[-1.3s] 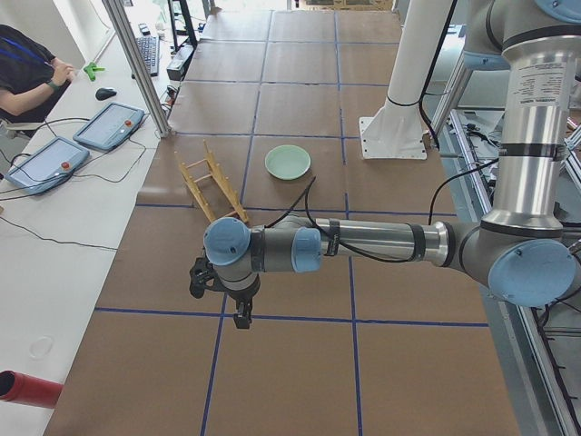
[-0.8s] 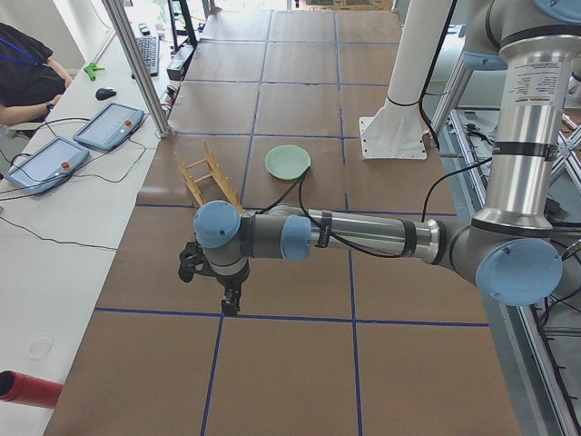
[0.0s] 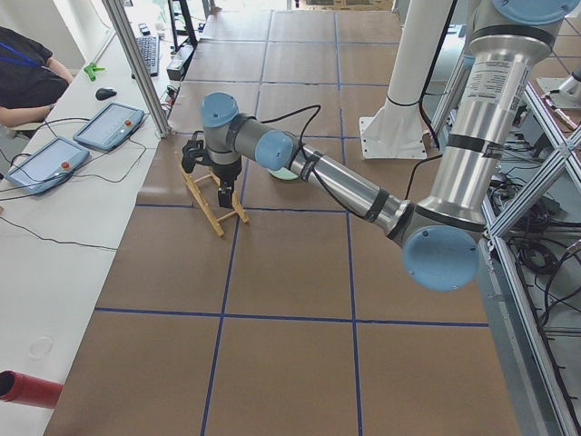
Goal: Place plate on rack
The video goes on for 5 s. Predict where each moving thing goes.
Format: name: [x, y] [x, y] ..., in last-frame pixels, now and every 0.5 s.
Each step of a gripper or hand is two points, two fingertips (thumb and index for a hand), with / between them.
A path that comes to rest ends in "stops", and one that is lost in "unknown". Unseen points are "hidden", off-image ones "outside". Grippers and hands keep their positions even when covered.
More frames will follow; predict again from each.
light green plate: [288, 162] [288, 162] [288, 162] [288, 162] [288, 162] [288, 162] [288, 162] [288, 162] [288, 158] [288, 153] [287, 148]
robot's left gripper: [230, 197]/[235, 173] [246, 153]/[250, 132] [260, 132]/[262, 113] [274, 136]/[276, 119] [288, 143]/[289, 129] [294, 151]/[294, 137] [292, 154]/[292, 141] [292, 156]/[293, 145] [293, 155]/[293, 147] [293, 151]/[293, 149] [288, 131]/[288, 131]

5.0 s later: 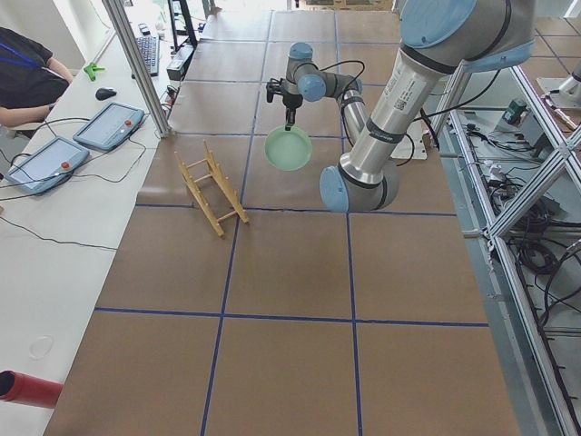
light green plate: [288, 148] [265, 134] [242, 120] [223, 109] [215, 108] [206, 108] [200, 120] [194, 132] [192, 135] [190, 139] [191, 144]
robot's left gripper: [288, 132]/[288, 131] [255, 96]/[255, 95] [227, 81]/[227, 80] [226, 85]/[226, 84] [212, 84]/[211, 83] [207, 84]/[207, 83] [199, 100]/[198, 99] [192, 109]/[192, 108] [188, 113]/[188, 112] [185, 116]/[185, 116] [185, 123]/[184, 122]

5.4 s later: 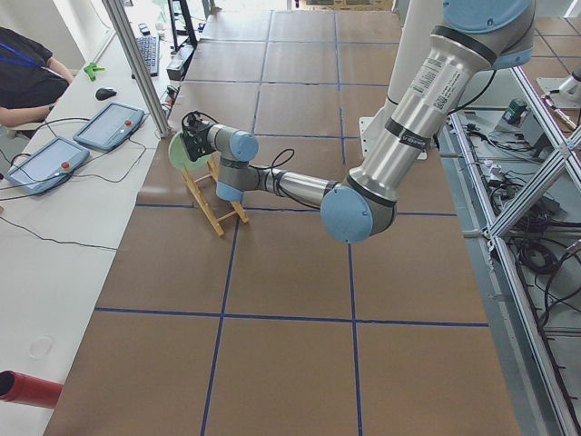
human hand on the left: outside outside outside outside outside outside outside [64, 88]/[70, 91] [75, 80]/[83, 82] [86, 72]/[96, 74] [90, 65]/[100, 67]
robot's left gripper: [187, 127]/[187, 127] [190, 133]/[189, 131] [195, 147]/[190, 125] [194, 155]/[190, 129] [199, 158]/[199, 132] [215, 170]/[219, 144] [221, 198]/[231, 175] [220, 233]/[234, 213] [222, 274]/[235, 248] [239, 303]/[245, 272] [254, 318]/[255, 286]

